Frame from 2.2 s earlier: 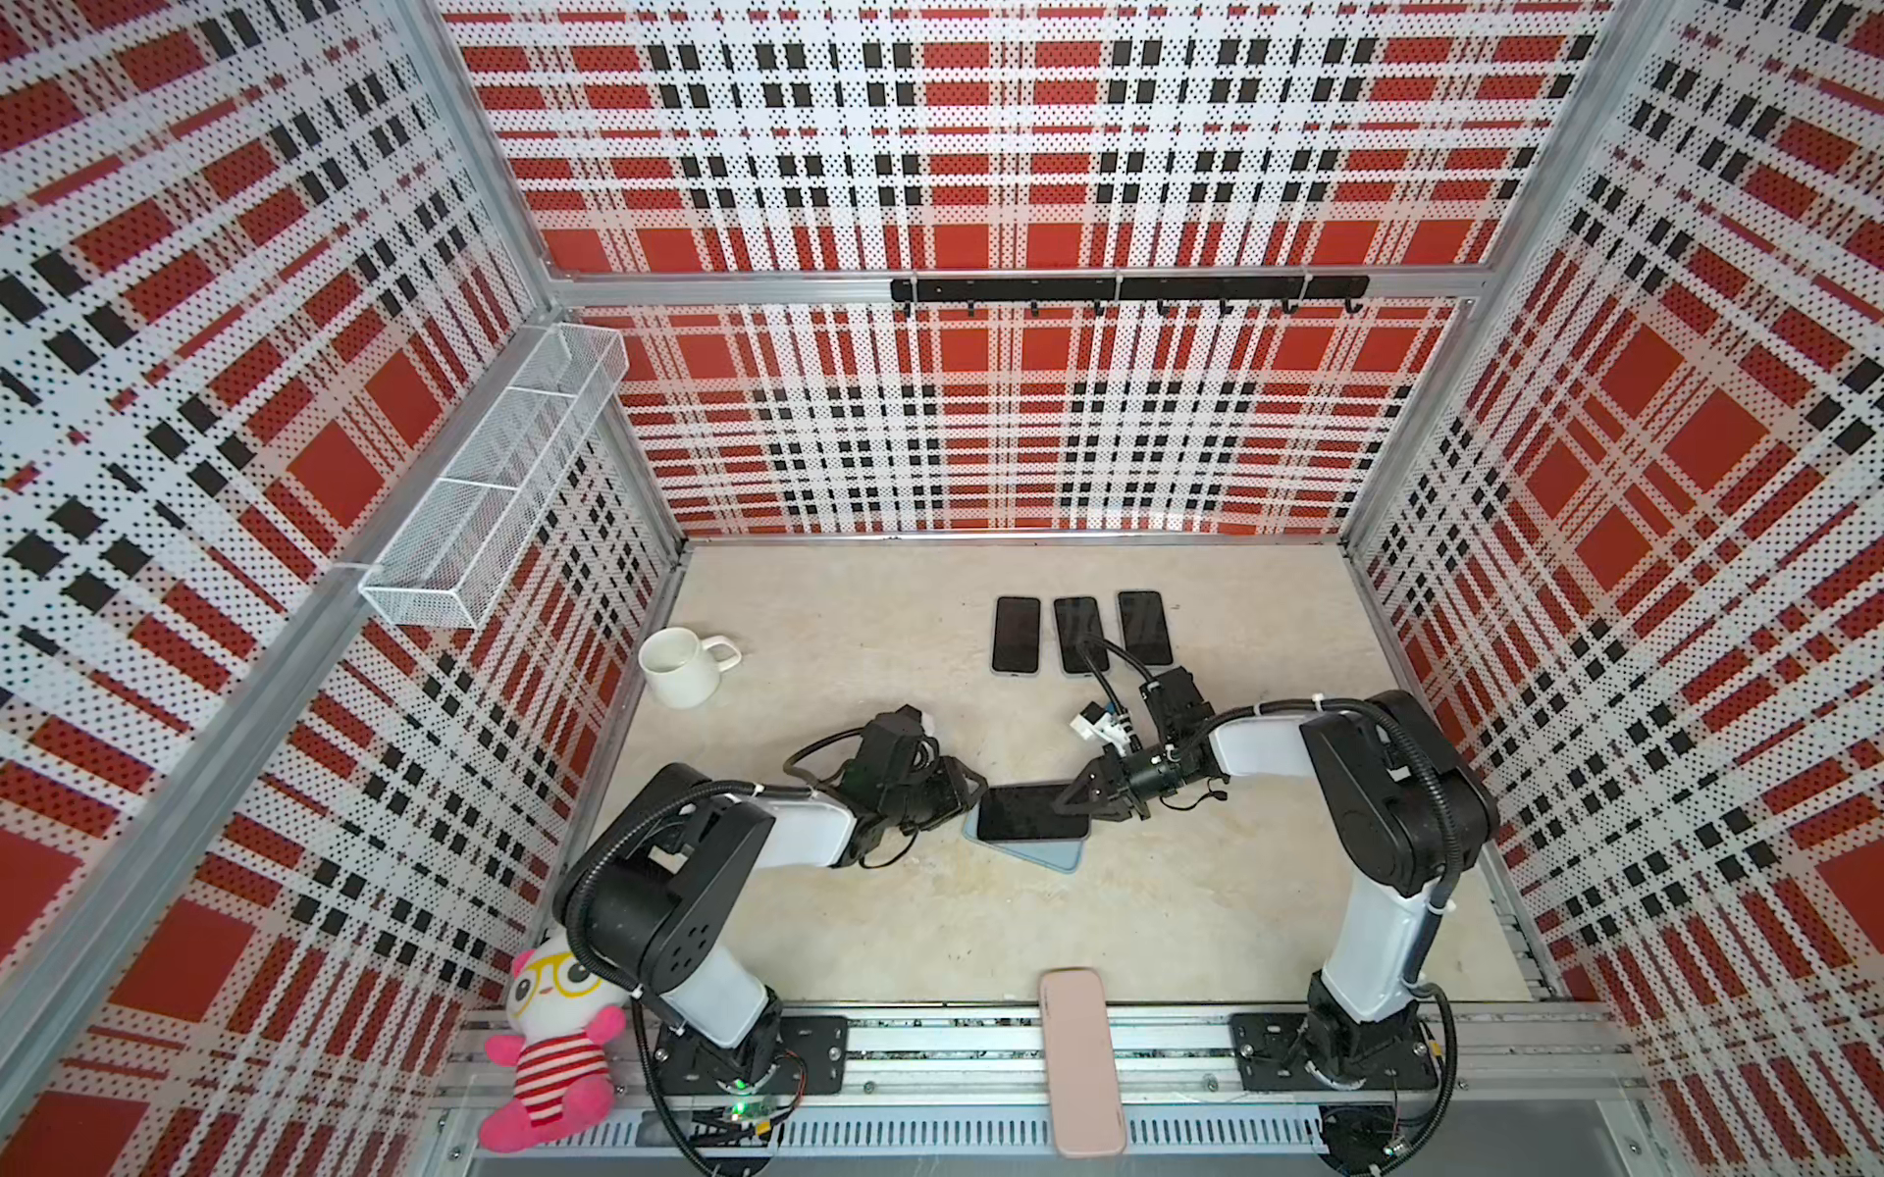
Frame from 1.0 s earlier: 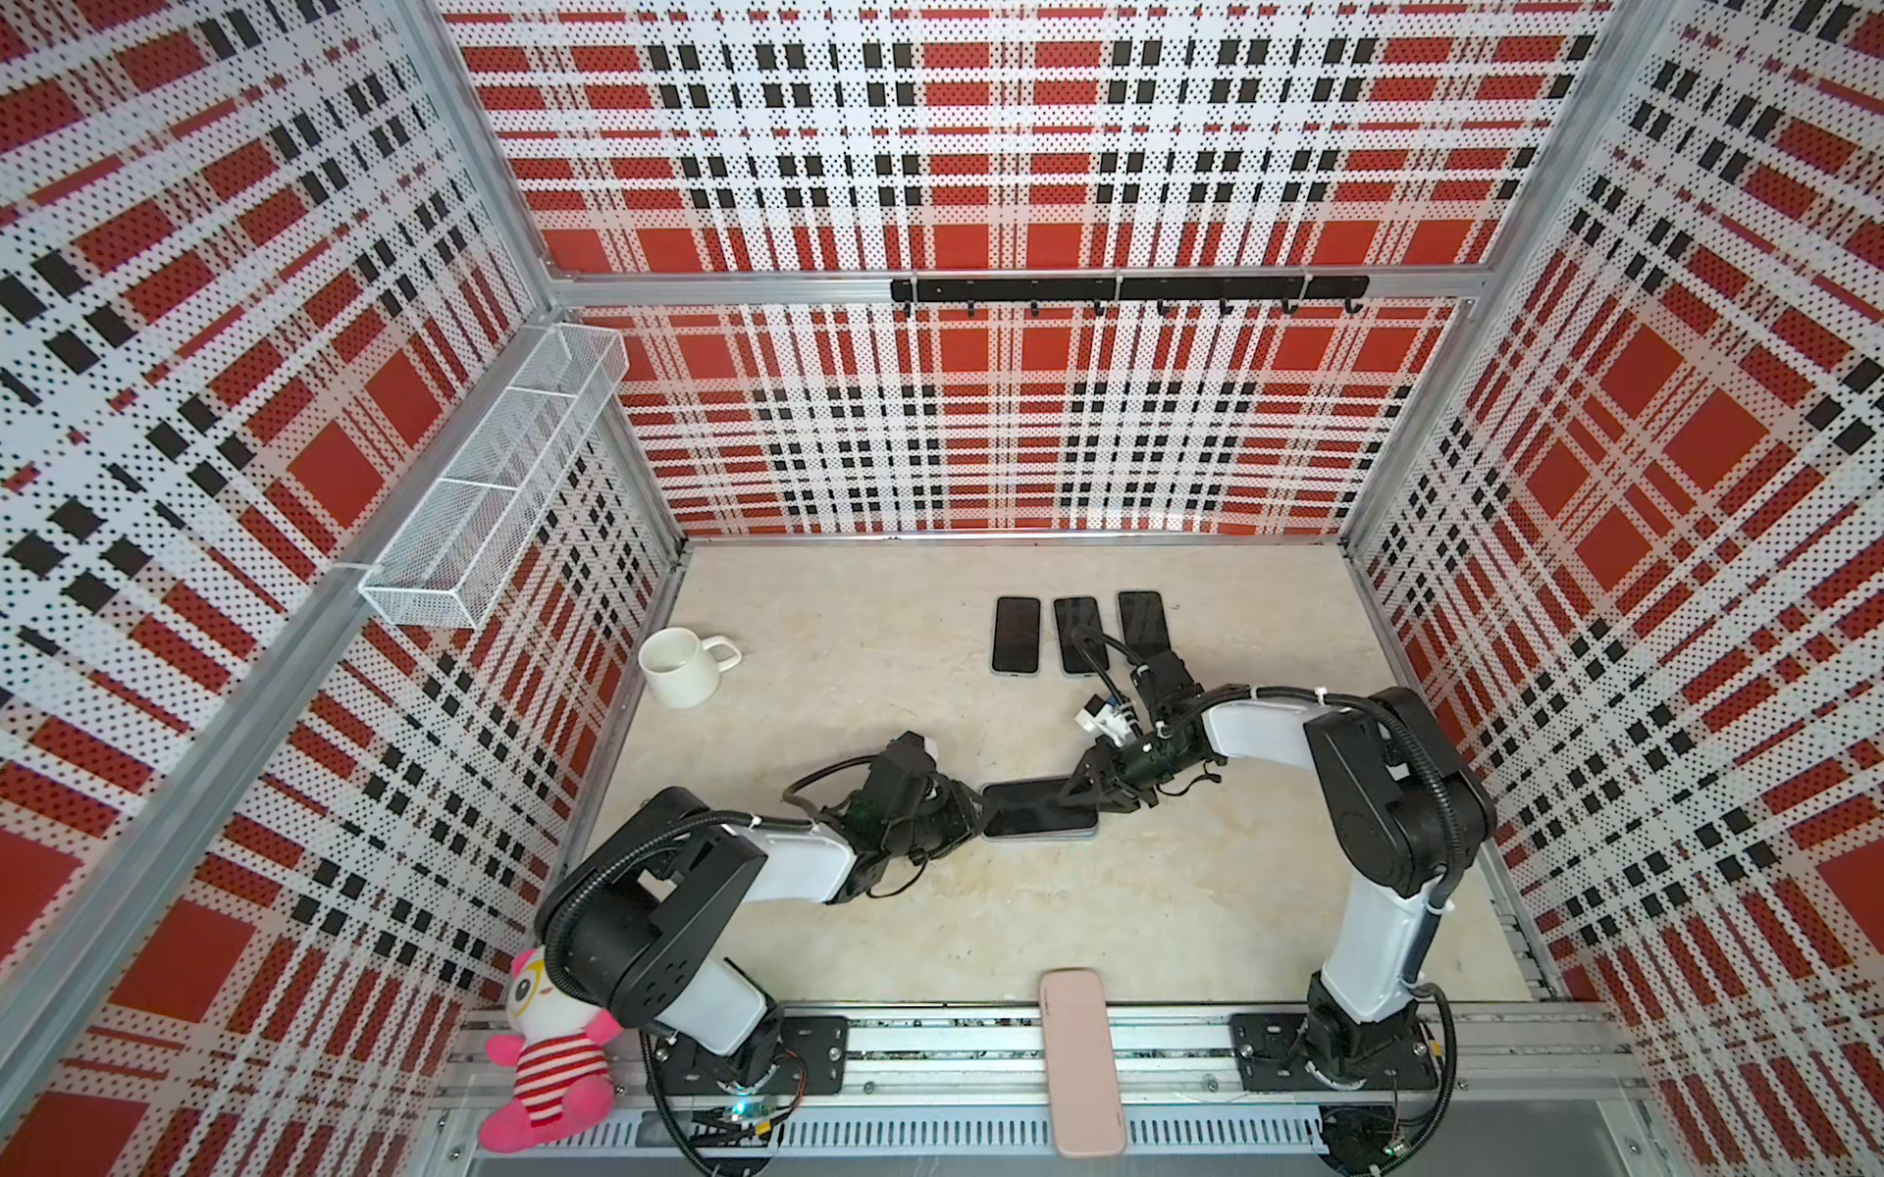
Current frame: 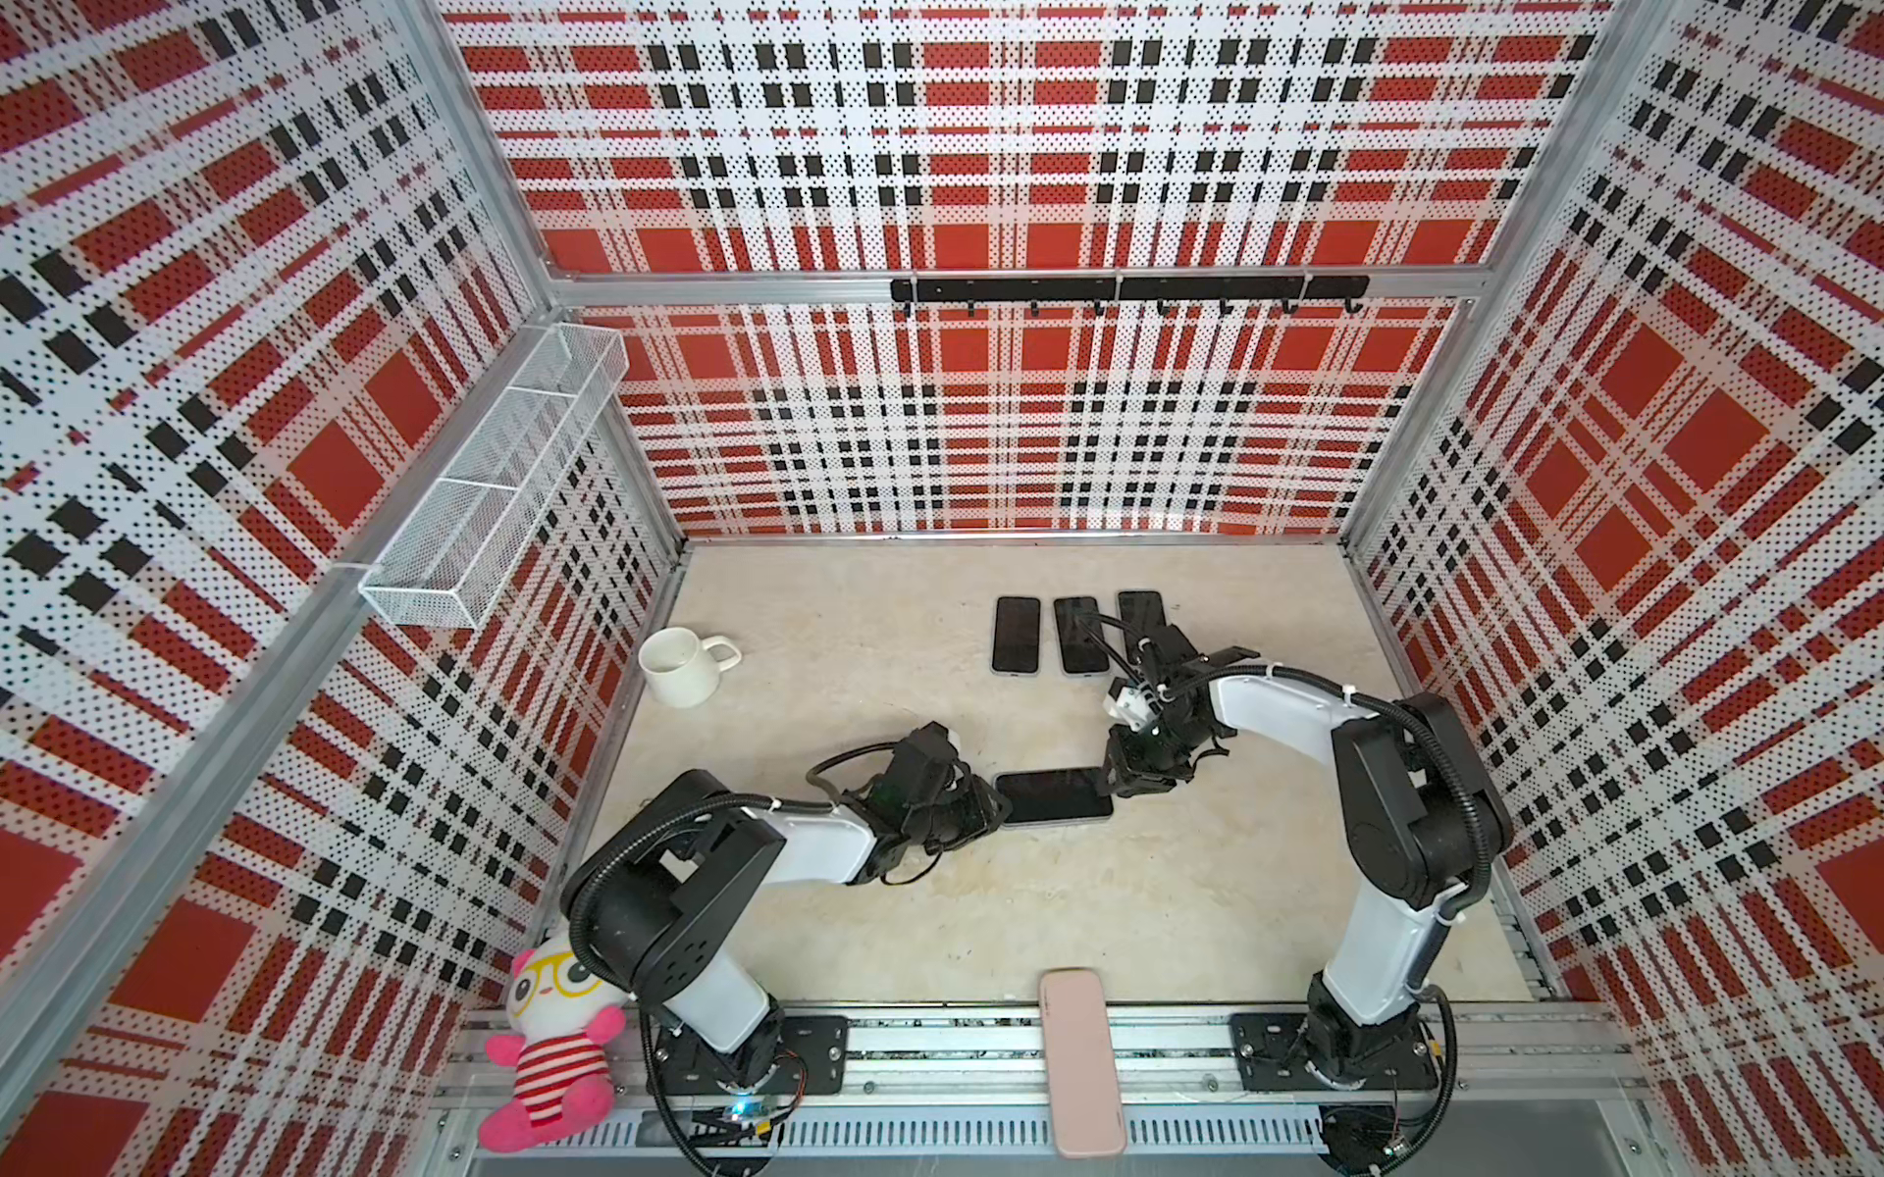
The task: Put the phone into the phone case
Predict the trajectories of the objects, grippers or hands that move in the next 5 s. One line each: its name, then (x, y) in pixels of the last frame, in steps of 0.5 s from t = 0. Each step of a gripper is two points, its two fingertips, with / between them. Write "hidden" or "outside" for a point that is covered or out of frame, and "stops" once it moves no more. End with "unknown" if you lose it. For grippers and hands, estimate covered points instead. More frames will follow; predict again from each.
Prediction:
robot's left gripper: (992, 815)/(1010, 806) (999, 806)/(1012, 800) (1005, 798)/(1012, 795) (1006, 797)/(1013, 794) (1007, 797)/(1013, 794) (1007, 793)/(1014, 791) (1007, 791)/(1013, 789) (1006, 783)/(1012, 781) stops
robot's right gripper: (1098, 790)/(1117, 793) (1105, 806)/(1116, 808) (1111, 805)/(1126, 806) (1120, 811)/(1132, 811) (1118, 825)/(1126, 826) (1117, 828)/(1124, 829) (1117, 834)/(1124, 835) (1122, 779)/(1135, 780) (1119, 782)/(1131, 782) stops

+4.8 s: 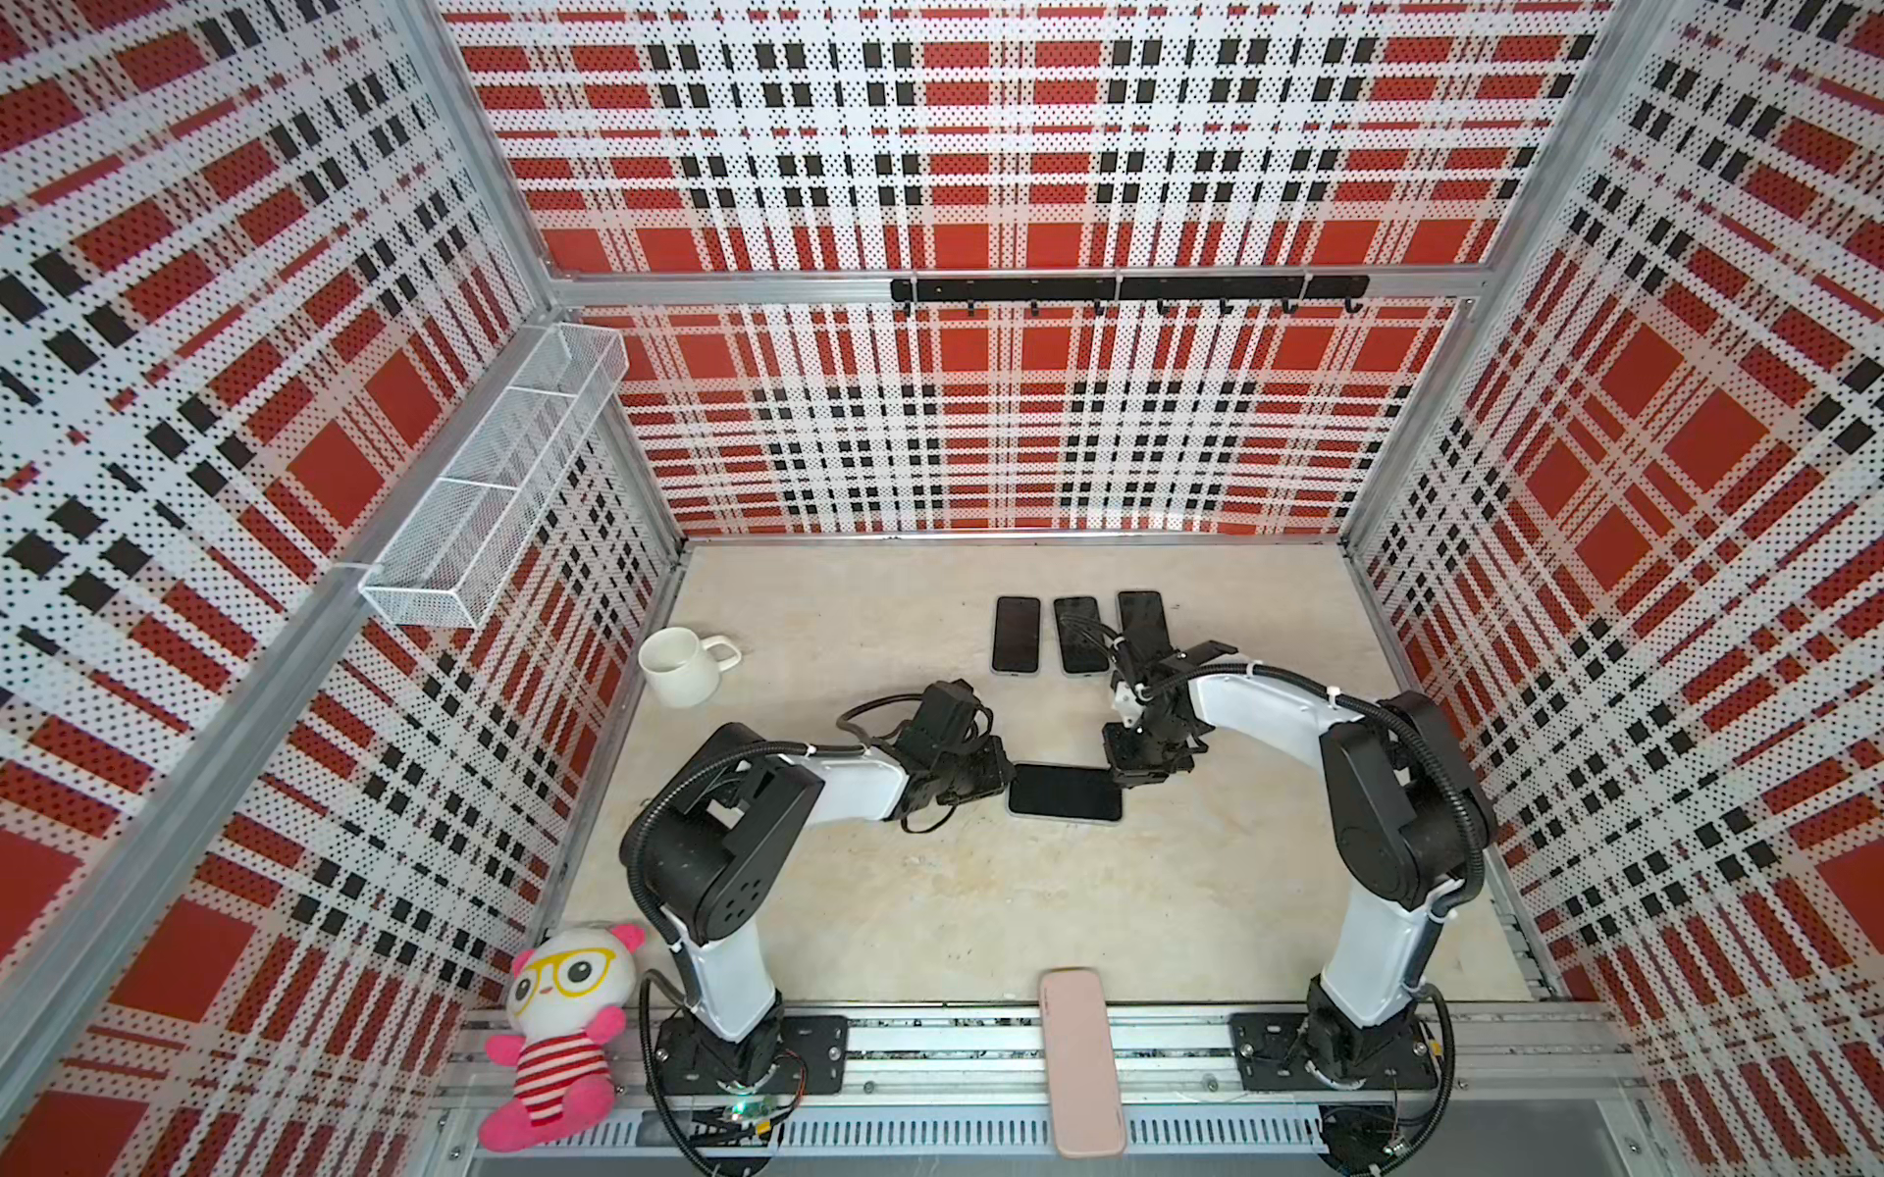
black phone: (1066, 792) (1066, 792) (1066, 792) (1066, 792) (1066, 792) (1042, 809) (986, 814) (974, 815) (974, 815) (972, 808) (960, 773)
light blue phone case: (1066, 794) (1066, 794) (1066, 794) (1066, 794) (1066, 794) (1042, 809) (986, 817) (974, 818) (974, 818) (972, 811) (960, 774)
robot's left gripper: (1009, 776)/(1015, 774) (1009, 772)/(1015, 771) (1009, 772)/(1015, 770) (1003, 772)/(1015, 768) (967, 772)/(1005, 761) (948, 804)/(995, 787) (926, 815)/(990, 797) (926, 831)/(994, 819) (940, 824)/(1011, 821) (944, 830)/(1015, 836) (950, 831)/(1006, 836)
robot's right gripper: (1121, 792)/(1124, 792) (1118, 795)/(1123, 795) (1111, 788)/(1132, 786) (1117, 770)/(1129, 769) (1115, 751)/(1121, 751) (1079, 811)/(1086, 810) (1029, 818)/(1040, 817) (1059, 795)/(1073, 794) (1077, 778)/(1135, 776) (1100, 775)/(1166, 774) (1119, 760)/(1187, 761)

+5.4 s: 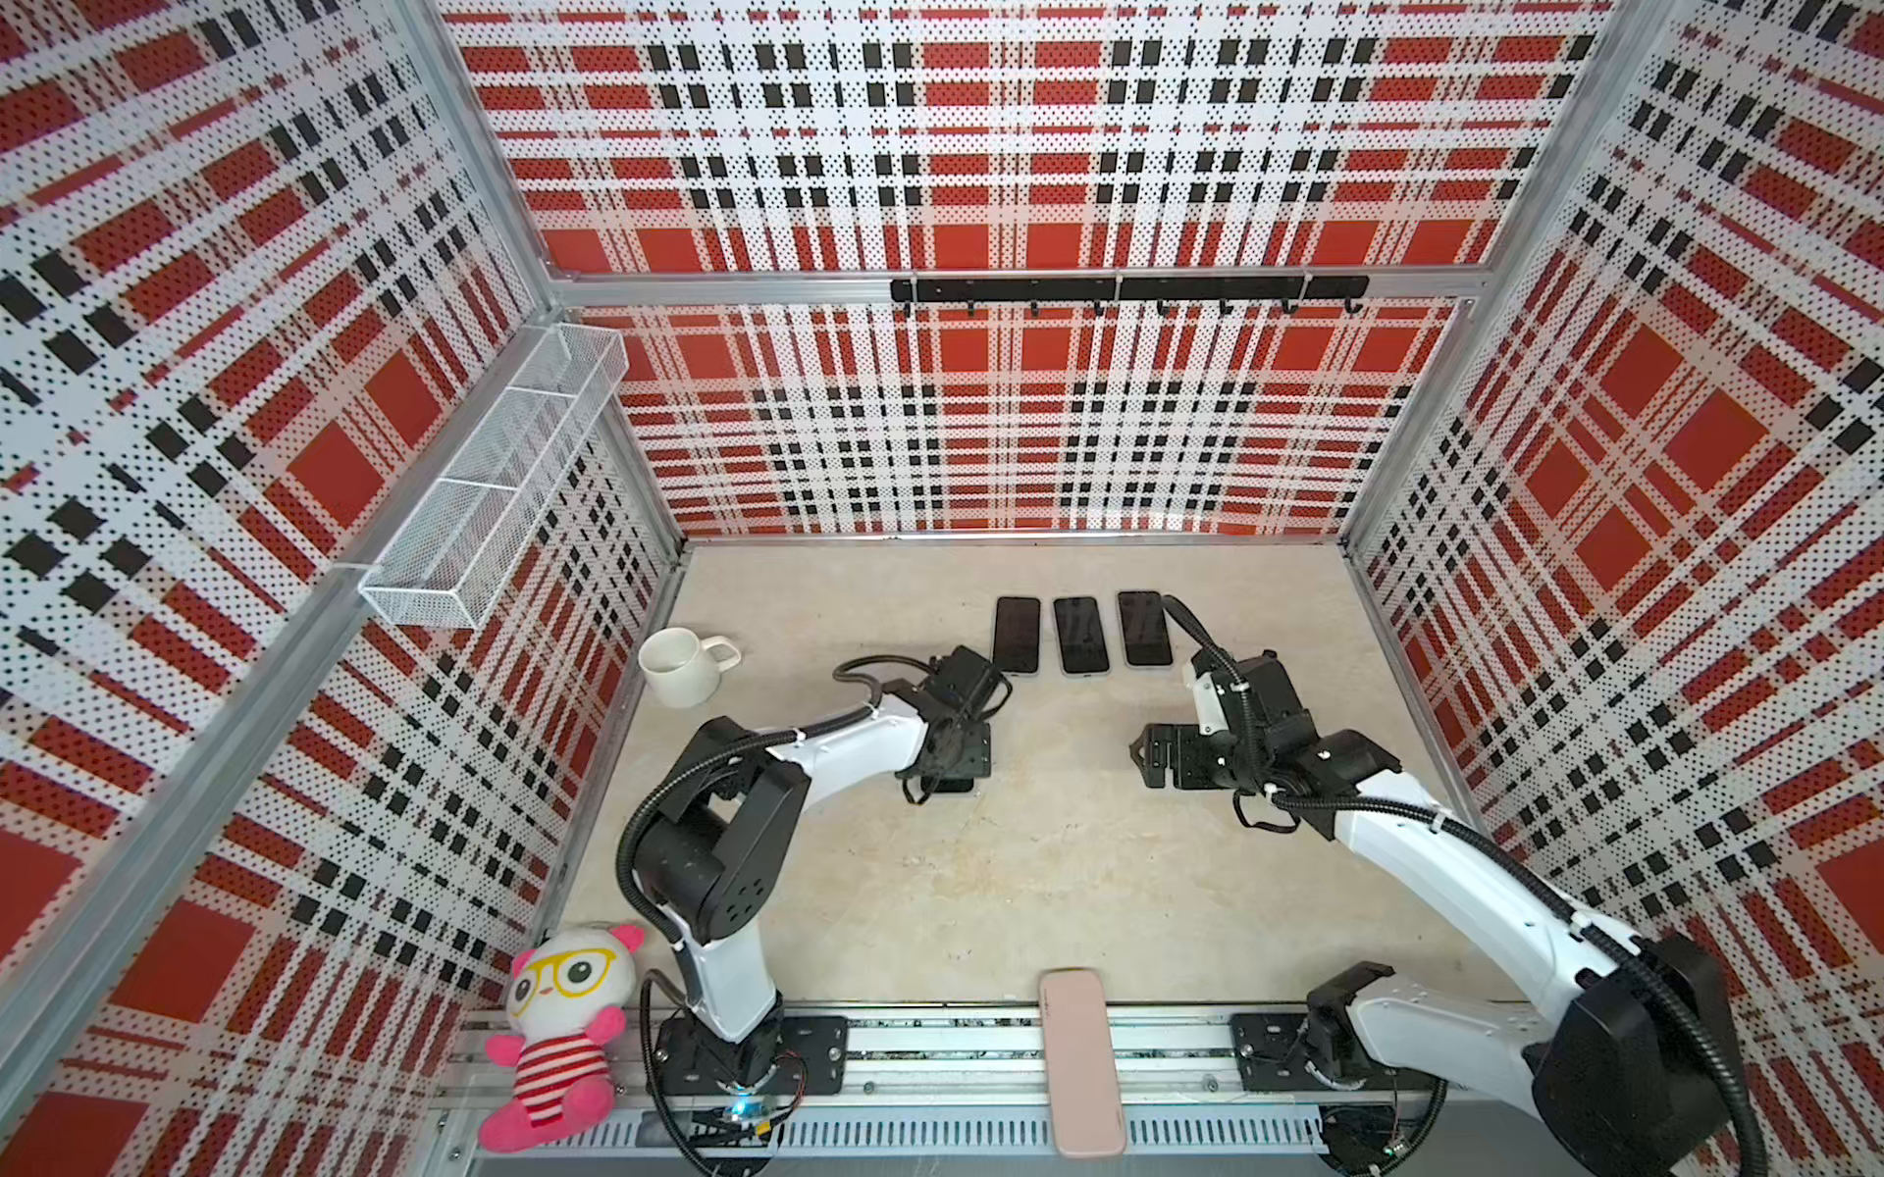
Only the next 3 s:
black phone: (951, 747) (945, 643) stops
light blue phone case: (951, 747) (945, 645) stops
robot's left gripper: (922, 759)/(974, 757) (921, 639)/(968, 639) (908, 638)/(969, 642) (767, 657)/(843, 640) (682, 745)/(754, 709) (692, 712)/(764, 681) (700, 702)/(773, 675)
robot's right gripper: (1135, 750)/(1204, 750) (1155, 766)/(1226, 766) (1160, 772)/(1231, 772) (1211, 720)/(1293, 726) (1234, 716)/(1315, 725) (1220, 700)/(1300, 702) (1253, 683)/(1333, 695)

